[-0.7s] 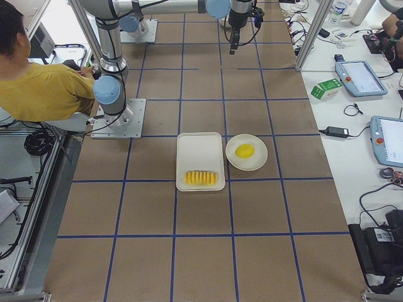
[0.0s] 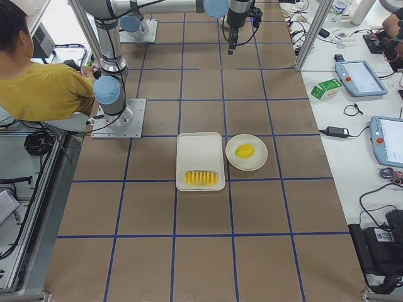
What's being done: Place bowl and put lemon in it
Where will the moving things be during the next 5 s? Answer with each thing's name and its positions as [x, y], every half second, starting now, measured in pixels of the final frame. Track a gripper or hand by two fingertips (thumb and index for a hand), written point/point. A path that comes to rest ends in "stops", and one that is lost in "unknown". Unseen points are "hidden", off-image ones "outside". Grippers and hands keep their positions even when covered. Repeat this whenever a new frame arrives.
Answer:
yellow lemon: [245, 151] [245, 151] [245, 151] [245, 151] [245, 151] [245, 151] [245, 151] [245, 150] [245, 150] [242, 137] [236, 112]
white bowl: [229, 18] hidden hidden [229, 18] [229, 18] [229, 18] [229, 18] [228, 30] [227, 43] [227, 49] hidden
right gripper: [230, 54]/[232, 50] [232, 64]/[235, 59] [236, 76]/[239, 71] [248, 116]/[251, 110] [250, 130]/[251, 123] [251, 143]/[251, 135] [252, 156]/[251, 147] [253, 156]/[251, 147] [253, 156]/[251, 146] [250, 144]/[249, 134] [243, 119]/[243, 110]
left gripper: outside outside outside [227, 13]/[227, 11] [227, 13]/[227, 11] [228, 14]/[228, 11] [228, 14]/[228, 11] [227, 26]/[227, 23] [226, 38]/[226, 35] [224, 48]/[224, 45] [222, 55]/[222, 52]
seated person's hand: [82, 68]/[93, 66] [82, 68]/[92, 67] [82, 69]/[91, 68] [81, 69]/[90, 69] [82, 69]/[91, 68] [82, 69]/[92, 68] [82, 69]/[93, 67] [83, 70]/[92, 71] [83, 72]/[92, 74] [83, 71]/[91, 73] [82, 69]/[91, 67]

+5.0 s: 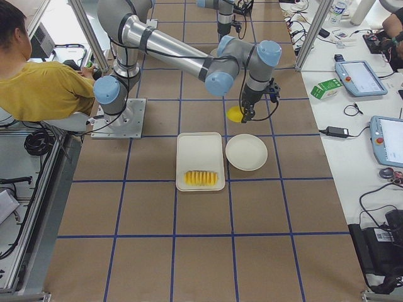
yellow lemon: [236, 115] [232, 85] [227, 57] [226, 53] [225, 50] [227, 52] [227, 55] [225, 58] [224, 60] stops
right gripper: [244, 122]/[244, 113] [239, 92]/[239, 84] [234, 64]/[235, 57] [232, 59]/[233, 52] [231, 55]/[232, 49] [233, 57]/[233, 51] [233, 60]/[233, 53] [232, 62]/[231, 56] [230, 64]/[229, 58] [228, 65]/[228, 59] [225, 65]/[226, 59]

